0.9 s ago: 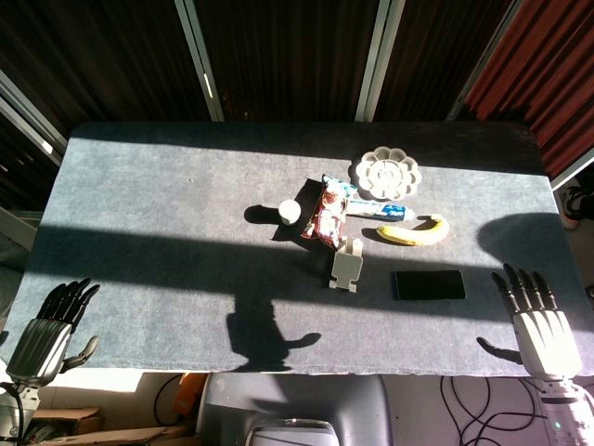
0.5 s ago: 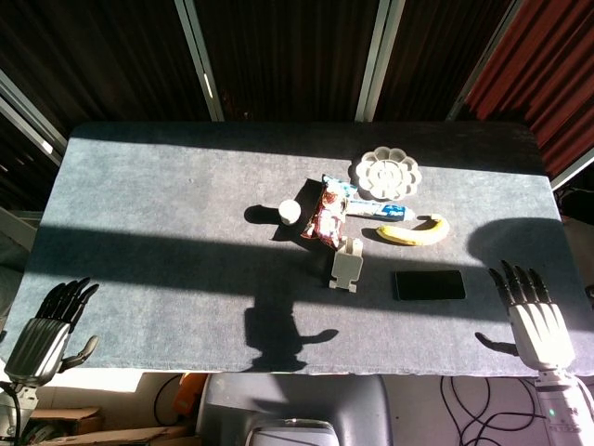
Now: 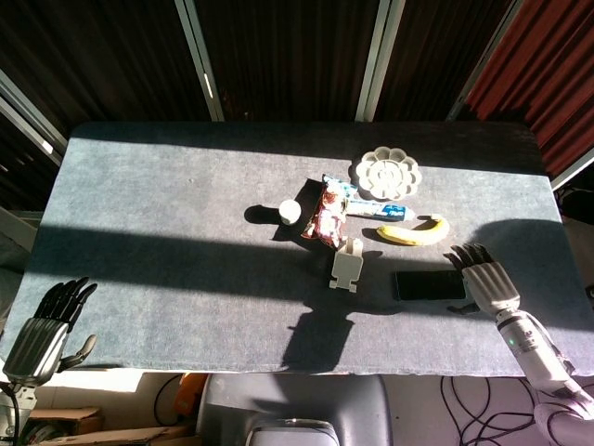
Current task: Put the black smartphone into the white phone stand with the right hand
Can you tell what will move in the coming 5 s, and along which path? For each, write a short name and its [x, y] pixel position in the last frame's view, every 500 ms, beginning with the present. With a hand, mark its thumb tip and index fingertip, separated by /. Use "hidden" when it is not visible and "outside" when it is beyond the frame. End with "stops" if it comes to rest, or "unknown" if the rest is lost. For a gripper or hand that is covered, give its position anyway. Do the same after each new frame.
black smartphone: [430, 285] [430, 285] [431, 285] [431, 285] [431, 284] [435, 283] [442, 274] [443, 249] [405, 237] [374, 244] [360, 249]
right robot hand: [447, 308]/[445, 255] [438, 308]/[437, 257] [440, 305]/[439, 261] [442, 303]/[442, 265] [443, 302]/[443, 264] [447, 301]/[443, 262] [452, 293]/[447, 255] [450, 265]/[444, 232] [411, 252]/[390, 227] [392, 249]/[356, 233] [379, 250]/[342, 237]

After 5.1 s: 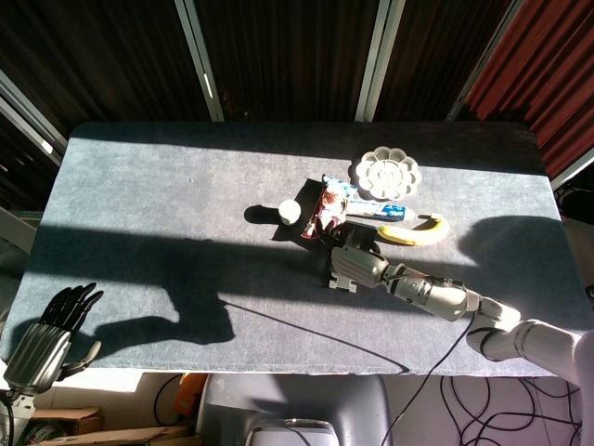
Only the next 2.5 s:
black smartphone: [356, 250] [351, 257] stops
right robot hand: [376, 251]/[339, 238] [370, 258]/[332, 245] [367, 261]/[329, 248] [369, 258]/[328, 246] [373, 255]/[318, 247] [369, 259]/[316, 246]

